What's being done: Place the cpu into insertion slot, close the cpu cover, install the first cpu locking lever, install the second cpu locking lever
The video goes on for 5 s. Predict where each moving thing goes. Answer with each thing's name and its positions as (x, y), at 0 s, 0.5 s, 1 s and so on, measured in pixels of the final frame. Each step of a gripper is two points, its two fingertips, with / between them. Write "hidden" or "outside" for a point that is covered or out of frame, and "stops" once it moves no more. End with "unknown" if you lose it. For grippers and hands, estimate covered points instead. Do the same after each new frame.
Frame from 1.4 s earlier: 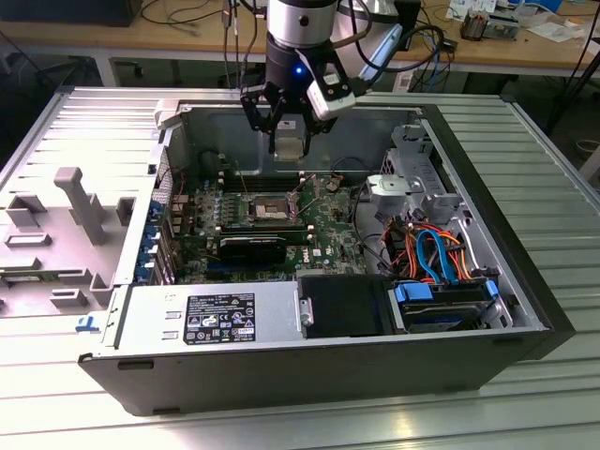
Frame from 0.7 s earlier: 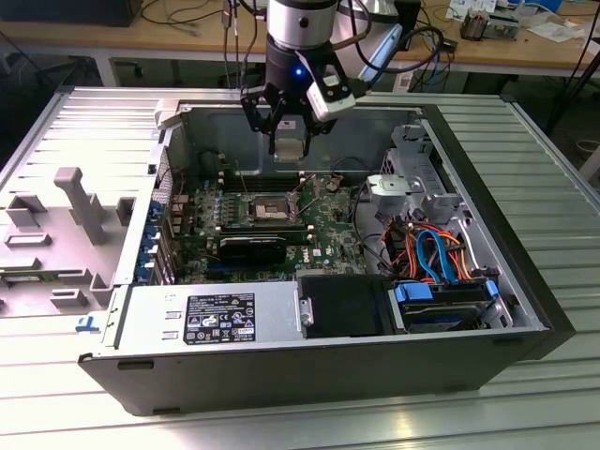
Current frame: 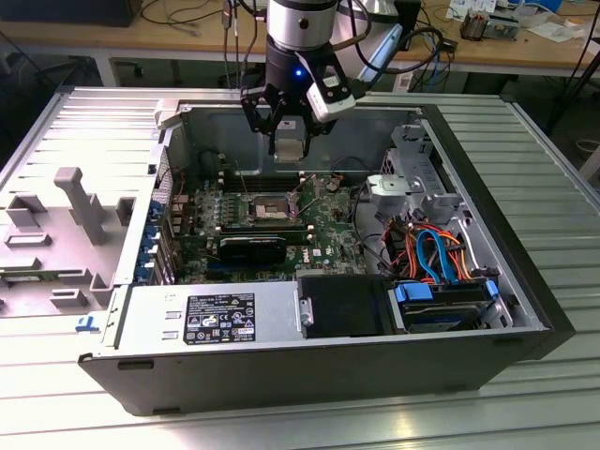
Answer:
gripper: (303, 152)/(274, 151) (303, 152)/(274, 152) (303, 153)/(274, 152) (302, 154)/(274, 153) (302, 156)/(274, 155) (301, 158)/(273, 157) (300, 161)/(272, 160) stops

